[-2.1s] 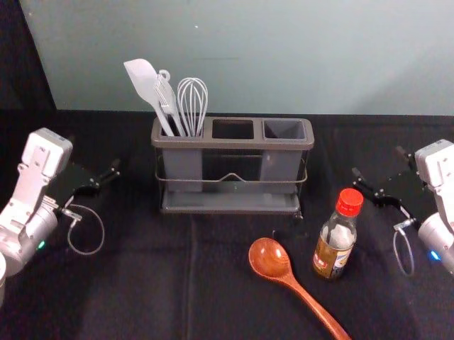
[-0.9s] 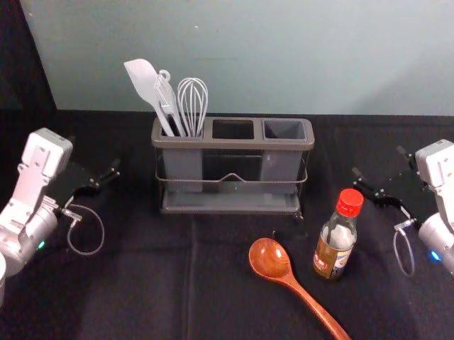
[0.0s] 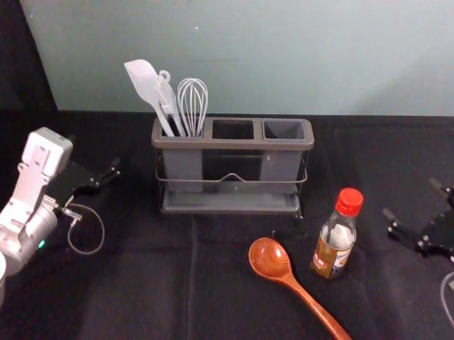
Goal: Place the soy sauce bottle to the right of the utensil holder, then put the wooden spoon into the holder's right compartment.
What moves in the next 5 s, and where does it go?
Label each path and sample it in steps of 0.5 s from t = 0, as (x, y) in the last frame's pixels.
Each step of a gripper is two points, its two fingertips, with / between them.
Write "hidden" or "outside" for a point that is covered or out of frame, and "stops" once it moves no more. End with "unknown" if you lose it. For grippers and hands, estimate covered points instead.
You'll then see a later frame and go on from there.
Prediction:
soy sauce bottle with red cap: (337, 236) (337, 236) (337, 236) (337, 236) (338, 235) (352, 219) (353, 192) (342, 172) (332, 166) (326, 165) (324, 166)
robot's right gripper: (385, 215)/(430, 185) (381, 237)/(418, 204) (341, 223)/(375, 191) (318, 215)/(351, 186) (325, 203)/(345, 187) (346, 187)/(361, 176) (352, 157)/(367, 149) (338, 137)/(353, 130) (327, 130)/(341, 123) (320, 123)/(345, 112) (330, 110)/(372, 90)

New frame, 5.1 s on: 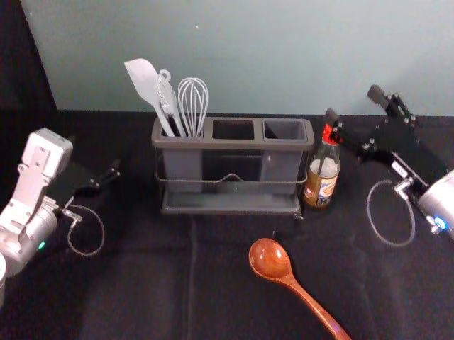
robot's right gripper: (327, 116)/(369, 93) (278, 190)/(313, 153) (261, 248)/(292, 213) (261, 254)/(292, 218) (261, 255)/(292, 219) (270, 277)/(305, 242) (260, 272)/(295, 241) (248, 269)/(282, 238) (247, 271)/(281, 241) (246, 274)/(280, 244) (248, 276)/(282, 247)

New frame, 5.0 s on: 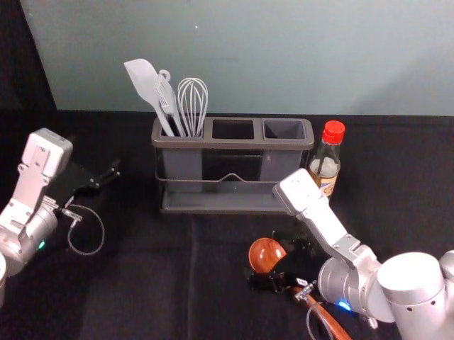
wooden spoon: (292, 283) (293, 282) (294, 280) (307, 244) (325, 198) (338, 178) (333, 161) (317, 145) (285, 90) (275, 57) (274, 56)
robot's right gripper: (248, 276)/(282, 247) (249, 276)/(283, 247) (253, 270)/(282, 246) (257, 241)/(285, 207) (278, 183)/(317, 146) (306, 149)/(353, 115) (305, 150)/(351, 116) (278, 128)/(319, 93) (243, 69)/(281, 32) (238, 32)/(277, 1) (239, 26)/(280, 2)

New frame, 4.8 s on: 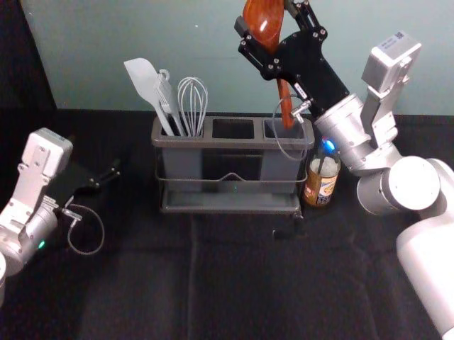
wooden spoon: (273, 49) (276, 67) (277, 90) (277, 120) (274, 124) (270, 128) stops
robot's right gripper: (238, 24)/outside (244, 35)/(284, 13) (248, 60)/(287, 39) (248, 79)/(289, 58) (259, 52)/(307, 29) (346, 22)/(403, 5) (388, 71)/(444, 56) (371, 132)/(417, 114) (363, 144)/(407, 124) stops

